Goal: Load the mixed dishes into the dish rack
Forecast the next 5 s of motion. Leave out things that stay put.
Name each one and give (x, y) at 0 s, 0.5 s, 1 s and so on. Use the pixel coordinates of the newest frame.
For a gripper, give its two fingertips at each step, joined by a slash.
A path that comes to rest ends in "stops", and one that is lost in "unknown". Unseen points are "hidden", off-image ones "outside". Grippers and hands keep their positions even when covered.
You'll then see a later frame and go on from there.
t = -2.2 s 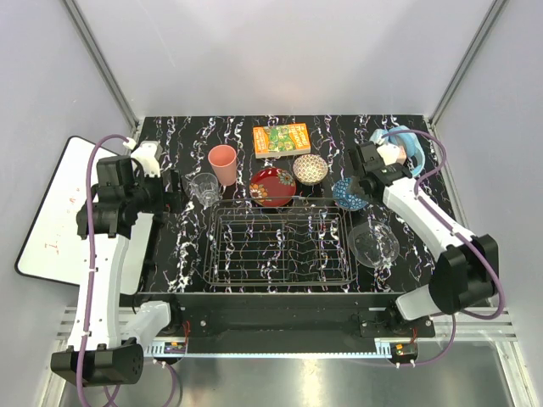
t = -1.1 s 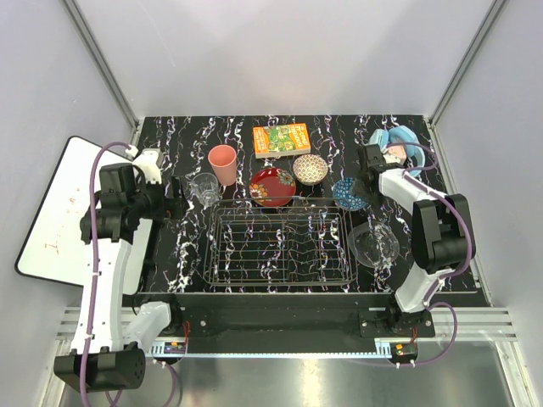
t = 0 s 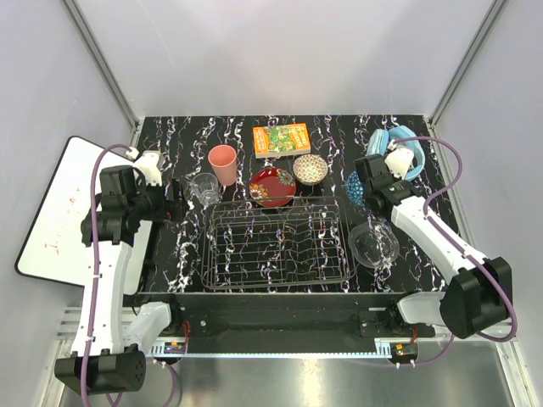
blue patterned bowl: (360, 188) hidden hidden hidden hidden (321, 227) (321, 227) (321, 227) (322, 229) stops
left gripper: (185, 214)/(185, 200) (185, 215)/(185, 201) (185, 215)/(185, 201) (189, 212)/(189, 199) (197, 209)/(197, 195) (207, 204)/(209, 191) (253, 193)/(258, 188) (298, 182)/(307, 185) (319, 177)/(330, 185) (317, 179)/(326, 186) (314, 172)/(319, 175)
right gripper: (360, 198)/(365, 202) (334, 208)/(339, 213) (308, 227)/(313, 231) (300, 235)/(307, 240) (292, 238)/(304, 244) (289, 239)/(304, 245) (326, 226)/(340, 224) (363, 212)/(377, 204) (382, 207)/(395, 194) stops

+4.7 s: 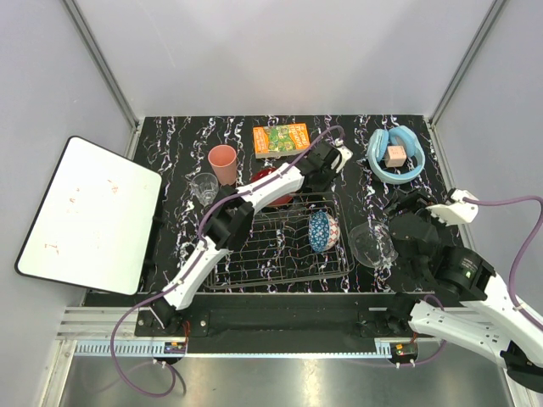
beige patterned bowl: hidden hidden (299, 178) (312, 242) (325, 253) (337, 260) (330, 245) (334, 260) (331, 262) stops
left gripper: (316, 181)/(322, 186) (312, 164)/(317, 164) (312, 182)/(315, 178) (323, 239)/(326, 235) (336, 249)/(339, 245) (347, 256)/(349, 252) (339, 240)/(342, 236) (345, 256)/(348, 252) (336, 254)/(348, 248) (323, 248)/(337, 241) (307, 239)/(312, 233)
right gripper: (384, 211)/(397, 198) (379, 212)/(393, 199) (375, 212)/(390, 200) (379, 215)/(393, 202) (382, 217)/(397, 203) (385, 218)/(400, 205) (385, 220)/(400, 207) (385, 220)/(400, 208) (379, 219)/(394, 206) (367, 219)/(382, 206) (348, 222)/(363, 209)

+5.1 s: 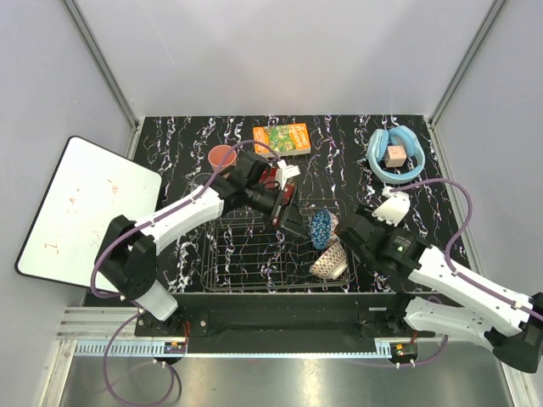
left gripper: (304, 237)/(308, 231) (265, 226)/(268, 220) (227, 214)/(228, 209) (221, 212)/(222, 207) (221, 212)/(222, 207) (221, 212)/(222, 207) (221, 212)/(222, 207) (221, 213)/(222, 208) (220, 220)/(221, 215) (227, 228)/(230, 223) (292, 247)/(297, 243)
right gripper: (345, 222)/(360, 209) (302, 221)/(314, 208) (259, 221)/(269, 207) (259, 235)/(268, 221) (275, 243)/(285, 230) (279, 247)/(288, 233) (279, 246)/(288, 232) (277, 243)/(286, 228) (273, 242)/(283, 228) (272, 230)/(282, 216) (365, 215)/(378, 203)

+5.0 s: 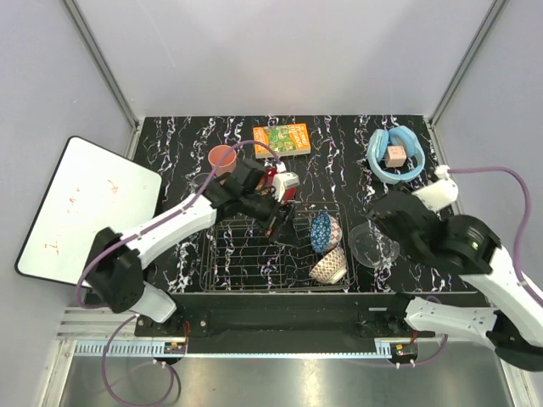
blue patterned bowl: (326, 232) (326, 232) (326, 232) (326, 232) (327, 232) (327, 231) (327, 231) (329, 234) (326, 235) (318, 231) (313, 231)
beige patterned bowl: (328, 266) (328, 266) (328, 266) (329, 265) (330, 266) (329, 265) (333, 261) (337, 267) (330, 260) (321, 264) (317, 265)
wire dish rack: (277, 248) (277, 248) (277, 248) (277, 249) (277, 251) (277, 251) (277, 251) (278, 252) (278, 252) (268, 249) (264, 249)
left gripper: (294, 248)/(300, 243) (313, 260)/(318, 256) (323, 268)/(327, 265) (325, 266)/(328, 263) (327, 264)/(330, 261) (326, 262)/(329, 259) (331, 255)/(334, 252) (336, 260)/(338, 257) (331, 251)/(333, 248) (325, 252)/(328, 248) (316, 236)/(327, 229)
right gripper: (368, 215)/(381, 203) (365, 223)/(380, 210) (374, 231)/(389, 217) (367, 244)/(380, 230) (359, 246)/(371, 234) (344, 252)/(354, 240) (344, 254)/(354, 242) (347, 253)/(357, 241) (342, 262)/(352, 249) (330, 264)/(340, 252) (332, 260)/(341, 247)

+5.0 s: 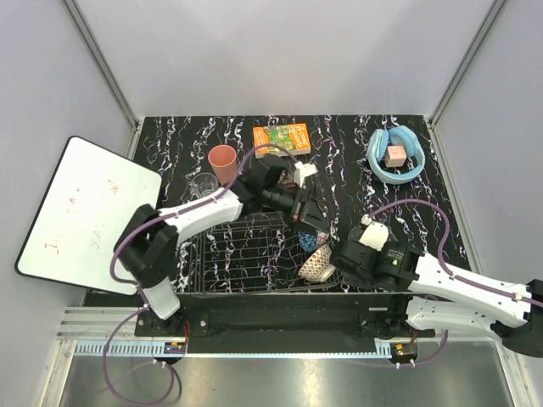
blue patterned bowl: (313, 231) (313, 231) (313, 230) (311, 227) (311, 226) (311, 226) (311, 226) (311, 226) (311, 225) (310, 222) (307, 221)
beige patterned bowl: (317, 265) (317, 265) (315, 263) (307, 259) (304, 258) (304, 258) (304, 258) (304, 258) (304, 257) (303, 255) (303, 253)
wire dish rack: (264, 249) (264, 249) (263, 247) (261, 238) (260, 235) stops
left gripper: (318, 237)/(329, 231) (269, 220)/(275, 215) (248, 241)/(254, 236) (268, 232)/(275, 228) (279, 249)/(285, 245) (287, 261)/(292, 257) (293, 261)/(298, 258) (298, 260)/(302, 257) (299, 259)/(304, 256) (299, 258)/(303, 254) (298, 254)/(303, 250)
right gripper: (332, 260)/(341, 248) (335, 260)/(345, 247) (342, 262)/(352, 250) (346, 264)/(356, 251) (341, 265)/(351, 251) (347, 265)/(356, 251) (350, 265)/(359, 251) (350, 265)/(359, 251) (349, 266)/(358, 252) (341, 266)/(351, 253) (337, 266)/(347, 253)

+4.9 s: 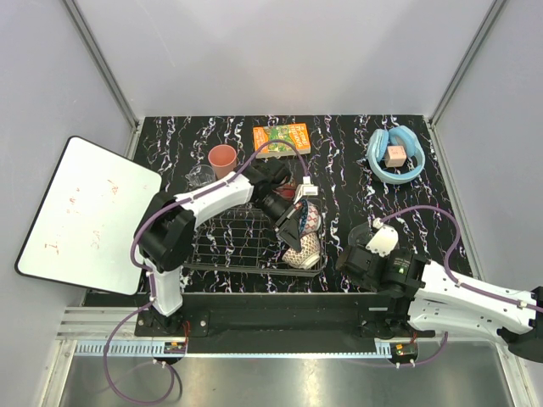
left gripper: (298, 253)/(302, 249) (301, 260)/(306, 256) (301, 261)/(306, 257) (302, 252)/(306, 249) (308, 250)/(311, 247) (310, 249)/(314, 246) (309, 249)/(314, 244) (301, 243)/(314, 229) (272, 178)/(279, 169) (193, 167)/(199, 156) (196, 207)/(197, 195)
right gripper: (338, 266)/(347, 253) (336, 266)/(346, 253) (339, 263)/(349, 249) (335, 261)/(344, 247) (337, 262)/(346, 248) (337, 263)/(346, 249) (336, 264)/(345, 250) (334, 261)/(344, 248) (320, 241)/(330, 228) (337, 190)/(349, 183) (328, 175)/(343, 185)

